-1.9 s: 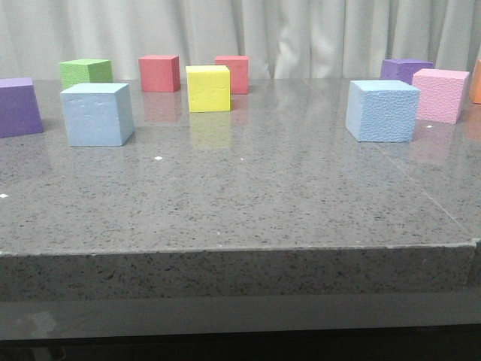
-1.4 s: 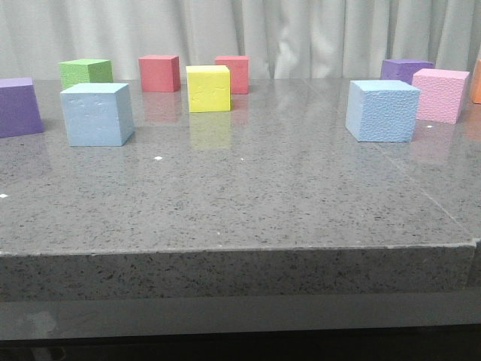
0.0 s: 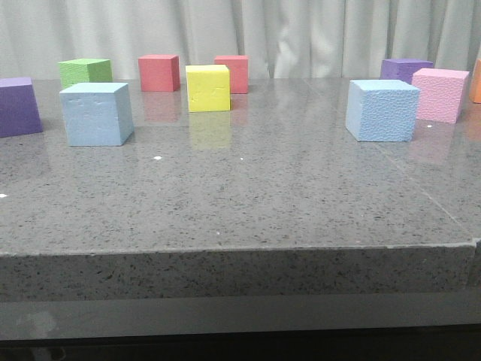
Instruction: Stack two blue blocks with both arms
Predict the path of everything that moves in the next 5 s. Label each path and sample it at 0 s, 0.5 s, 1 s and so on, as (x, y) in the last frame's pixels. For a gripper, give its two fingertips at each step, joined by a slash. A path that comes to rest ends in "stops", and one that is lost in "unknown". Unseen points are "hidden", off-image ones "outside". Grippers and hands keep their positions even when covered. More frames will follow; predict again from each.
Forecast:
textured light blue block: (383, 110) (383, 110) (383, 110) (383, 110) (383, 110) (383, 110) (383, 110) (382, 103) (354, 106) (317, 113) (280, 120)
robot's right gripper: outside outside outside outside outside (364, 23)/(422, 24) (345, 65)/(403, 67) (343, 89)/(385, 93) (277, 44)/(322, 50) (235, 94)/(280, 100) (231, 59)/(291, 66)

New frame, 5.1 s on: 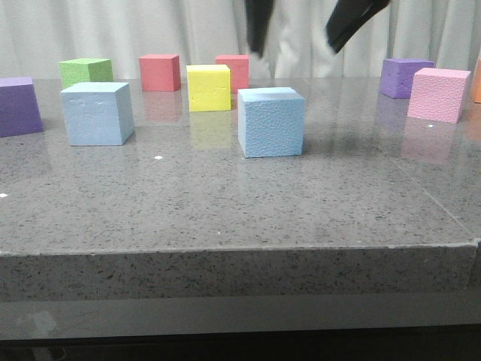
smooth light blue block: (97, 114) (97, 114) (97, 114) (97, 114) (97, 114) (97, 114) (97, 114) (97, 114) (95, 108) (188, 26) (260, 41)
robot's left gripper: outside outside outside outside outside outside outside (87, 73)/(138, 73) (96, 80)/(135, 79) outside outside/(289, 5)
robot's right gripper: (249, 24)/(310, 32) outside outside outside stops

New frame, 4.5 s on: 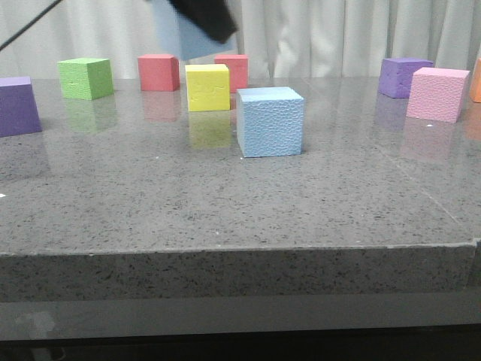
smooth light blue block: (192, 23) (263, 42) (270, 46) (271, 59) (272, 64) stops
robot's left gripper: outside outside/(289, 6) outside/(296, 13) (287, 14)/(297, 34) outside/(296, 8) outside outside outside outside outside outside

